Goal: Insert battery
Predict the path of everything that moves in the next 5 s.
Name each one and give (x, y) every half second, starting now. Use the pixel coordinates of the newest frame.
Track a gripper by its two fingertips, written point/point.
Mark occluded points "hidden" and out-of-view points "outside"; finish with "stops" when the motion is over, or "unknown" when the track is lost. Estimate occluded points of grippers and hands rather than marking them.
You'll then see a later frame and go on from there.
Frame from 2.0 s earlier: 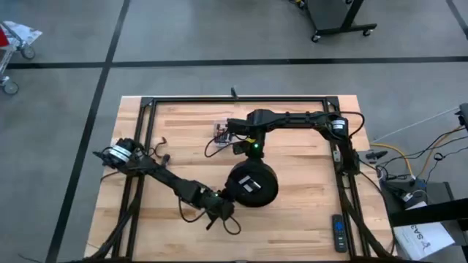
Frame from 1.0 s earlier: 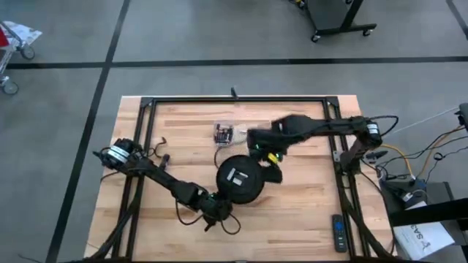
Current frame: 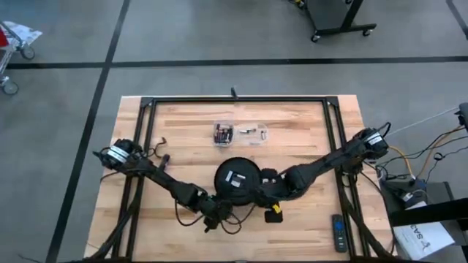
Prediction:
black round wall clock: (238, 180) (238, 182) (238, 184) (238, 185) (237, 184) (236, 185) (238, 184) (253, 175) (271, 169) (287, 168) (302, 167)
left gripper: (224, 194)/(228, 199) (224, 197)/(228, 202) (223, 199)/(228, 204) (223, 200)/(227, 205) (223, 200)/(227, 205) (223, 200)/(227, 205) (224, 199)/(230, 207) (225, 200)/(227, 212) (230, 199)/(228, 213) (238, 196)/(237, 209) (246, 193)/(245, 206)
right gripper: (255, 183)/(259, 194) (262, 183)/(266, 193) (269, 182)/(274, 192) (268, 177)/(274, 184) (257, 169)/(265, 174) (251, 169)/(257, 174) (252, 172)/(256, 178) (266, 172)/(266, 179) (281, 173)/(280, 180) (292, 177)/(293, 183) (304, 180)/(306, 186)

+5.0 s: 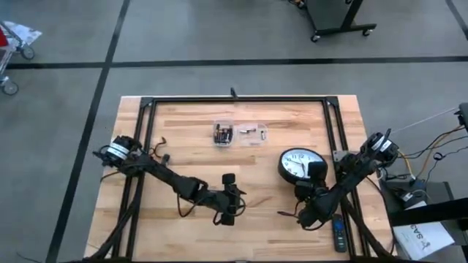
left gripper: (246, 193)/(245, 206) (246, 194)/(245, 206) (245, 194)/(244, 206) (236, 193)/(237, 204) (241, 198)/(241, 207) (239, 211)/(239, 220) (238, 216)/(237, 226) stops
right gripper: (304, 180)/(306, 186) (305, 184)/(306, 190) (303, 187)/(306, 194) (295, 186)/(297, 197) (307, 202)/(314, 208) (328, 224)/(340, 225) (334, 230)/(344, 230) (325, 224)/(334, 225) (318, 220)/(326, 221) (319, 225)/(327, 224) (308, 221)/(316, 221)

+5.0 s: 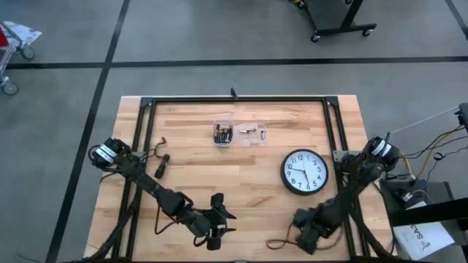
black remote control: hidden hidden (284, 220) hidden hidden (263, 216) (252, 218) (244, 218) (240, 215) (236, 207) (232, 202)
black battery cover: hidden hidden hidden hidden hidden hidden hidden hidden (247, 213) (244, 207) (240, 201)
left gripper: (237, 218)/(236, 229) (239, 221)/(238, 233) (241, 224)/(240, 236) (243, 221)/(241, 234) (244, 216)/(242, 227) (245, 214)/(242, 226) (244, 212)/(242, 224) (241, 211)/(240, 221) (236, 211)/(235, 218) (231, 204)/(230, 211) (224, 199)/(225, 206)
right gripper: (308, 221)/(316, 221) (297, 223)/(305, 221) (287, 225)/(295, 221) (283, 224)/(291, 219) (283, 220)/(291, 216) (269, 218)/(274, 211) (257, 222)/(259, 214) (253, 221)/(254, 213) (254, 216)/(256, 207) (248, 209)/(248, 201) (239, 205)/(238, 197)

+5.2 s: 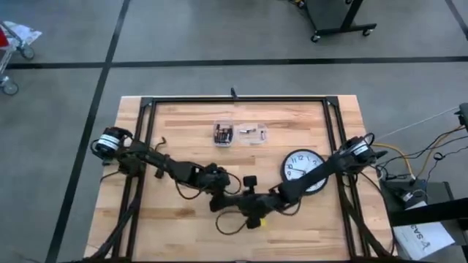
black battery cover: (238, 200) (237, 200) (236, 200) (234, 201) (236, 199) (247, 198) stops
left gripper: (222, 198)/(222, 205) (220, 199)/(222, 207) (219, 202)/(221, 209) (217, 204)/(220, 210) (217, 203)/(220, 209) (217, 201)/(217, 208) (214, 191)/(211, 203) (206, 159)/(204, 168) (208, 141)/(206, 148) (224, 155)/(223, 163) (218, 159)/(217, 165)
right gripper: (235, 205)/(235, 197) (233, 205)/(232, 197) (233, 205)/(232, 197) (233, 205)/(231, 198) (237, 202)/(234, 195) (247, 200)/(242, 193) (251, 166)/(248, 158) (237, 141)/(235, 133) (227, 140)/(225, 134) (231, 142)/(228, 138) (233, 144)/(230, 141)

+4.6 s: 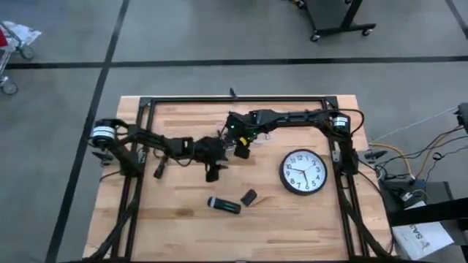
clear tub full of batteries: (229, 138) (231, 138) (234, 142) (239, 145) (246, 150) (247, 152) (249, 153) (253, 154) (256, 155) stops
left gripper: (228, 159)/(227, 167) (215, 159)/(214, 164) (204, 153)/(204, 160) stops
right gripper: (232, 142)/(229, 139) (233, 145)/(230, 142) (237, 150)/(234, 146) (243, 152)/(240, 148) (248, 155)/(245, 152) (248, 156)/(245, 153) (250, 157)/(247, 154) (254, 158)/(252, 155) stops

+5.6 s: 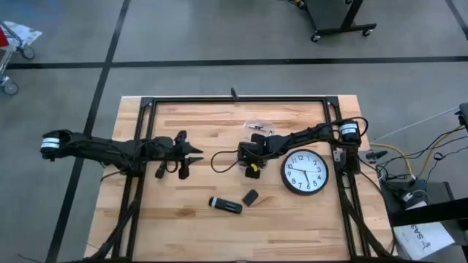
left gripper: (204, 152)/(204, 158) (204, 152)/(204, 158) (206, 159)/(205, 164) (207, 159)/(206, 165) (208, 160)/(207, 166) (208, 161)/(207, 167) (208, 161)/(207, 167) (209, 164)/(208, 171) (213, 179)/(210, 187) (219, 194)/(211, 204) (219, 197)/(211, 205)
right gripper: (253, 162)/(251, 159) (252, 162)/(249, 158) (252, 161)/(249, 156) (253, 162)/(249, 157) (254, 163)/(249, 158) (252, 164)/(249, 159) (251, 163)/(248, 159) (254, 161)/(251, 158) (248, 177)/(245, 174) (240, 197)/(238, 194) (235, 207)/(234, 203)

